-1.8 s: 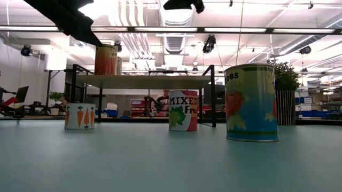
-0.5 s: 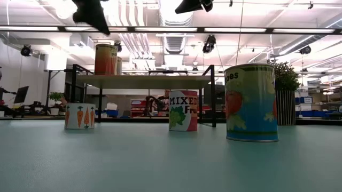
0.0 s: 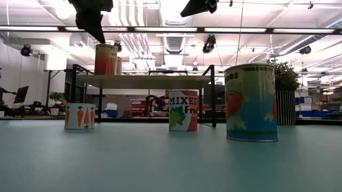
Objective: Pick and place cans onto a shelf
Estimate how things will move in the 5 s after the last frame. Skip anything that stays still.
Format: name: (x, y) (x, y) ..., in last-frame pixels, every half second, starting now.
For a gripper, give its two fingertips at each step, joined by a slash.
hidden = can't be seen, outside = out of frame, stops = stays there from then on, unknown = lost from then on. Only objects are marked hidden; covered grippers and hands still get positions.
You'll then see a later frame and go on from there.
robot's left gripper: (104, 43)/(104, 43) (99, 45)/(99, 45) (99, 47)/(99, 47) (102, 49)/(102, 49) (108, 40)/(108, 40) (107, 49)/(107, 49) (104, 43)/(104, 43) (95, 40)/(95, 40) (96, 51)/(96, 51) (98, 51)/(98, 51) (102, 44)/(102, 44)
robot's right gripper: (181, 16)/(181, 16) (181, 16)/(181, 16) (181, 16)/(181, 16) (182, 17)/(182, 17) (182, 18)/(182, 18) (183, 19)/(183, 19) (183, 20)/(183, 20) (184, 20)/(184, 20) (184, 20)/(184, 20) (184, 21)/(184, 21) (186, 24)/(186, 24)

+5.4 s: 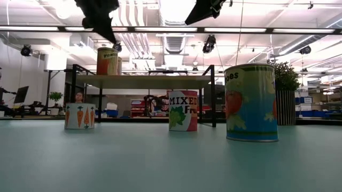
robot's left gripper: (116, 43)/(116, 43) (109, 50)/(109, 50) (107, 50)/(107, 50) (110, 47)/(110, 47) (99, 43)/(99, 43) (96, 51)/(96, 51) (98, 41)/(98, 41) (119, 12)/(119, 12) outside outside outside
robot's right gripper: (186, 24)/(186, 24) (187, 28)/(187, 28) (187, 29)/(187, 29) (187, 29)/(187, 29) (188, 30)/(188, 30) (188, 31)/(188, 31) (188, 32)/(188, 32) (188, 27)/(188, 28) (220, 26)/(220, 27) (247, 40)/(247, 40) (242, 57)/(242, 57)

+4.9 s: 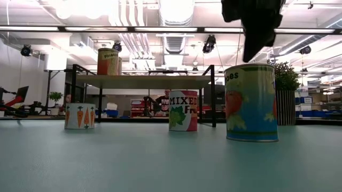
mixed fruit can: (183, 110) (183, 110) (183, 110) (183, 110) (183, 110) (181, 106) (173, 78) (163, 37) (158, 41) (155, 57) (158, 61)
robot's right gripper: (250, 58)/(250, 59) (222, 59)/(222, 59) (210, 58)/(211, 60) (192, 78)/(197, 78) (186, 97)/(193, 96) (182, 103)/(188, 102) (179, 62)/(184, 70) (163, 18)/(168, 30) (153, 39)/(161, 45) (152, 50)/(160, 54) (152, 49)/(162, 55)

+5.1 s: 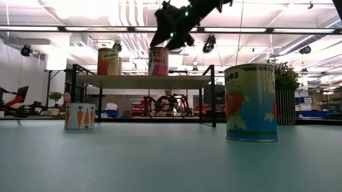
mixed fruit can: (159, 62) (159, 62) (154, 63) (153, 63) (152, 63) (149, 63) (146, 64) stops
robot's right gripper: (152, 44)/(162, 50) (170, 45)/(176, 49) (166, 58)/(166, 58) (164, 48)/(164, 48) (167, 59)/(167, 59) (165, 58)/(165, 58) (146, 37)/(146, 37) (138, 47)/(138, 47) (143, 54)/(143, 54) (144, 52)/(144, 52) (143, 46)/(143, 46)

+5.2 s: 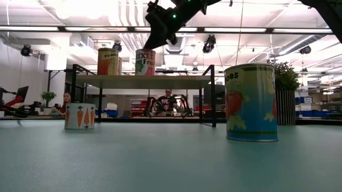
mixed fruit can: (145, 63) (145, 64) (145, 65) (139, 68) (136, 69) stops
robot's left gripper: outside outside outside outside outside outside (145, 31)/(145, 31) (141, 52)/(143, 51) (139, 53)/(144, 53) (137, 62)/(141, 64) (136, 68)/(140, 71)
robot's right gripper: (145, 51)/(145, 51) (148, 56)/(148, 56) (151, 60)/(151, 60) (150, 58)/(150, 58) (163, 39)/(164, 39) (184, 17)/(184, 17) (201, 9)/(201, 9) (207, 17)/(206, 17) stops

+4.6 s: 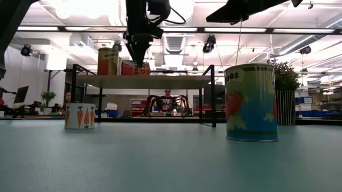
mixed fruit can: (136, 69) (136, 68) (153, 58) (163, 48) (156, 57) (154, 61) (154, 62) (154, 62) (154, 62) (154, 62) (151, 65)
robot's left gripper: (136, 63)/(140, 66) (136, 68)/(139, 72) (154, 56)/(159, 57) (162, 41)/(172, 38) (151, 58)/(162, 57) (147, 62)/(161, 61) (146, 52)/(160, 48) (140, 28)/(152, 22) (155, 39)/(158, 39) (158, 47)/(158, 47) (155, 55)/(155, 55)

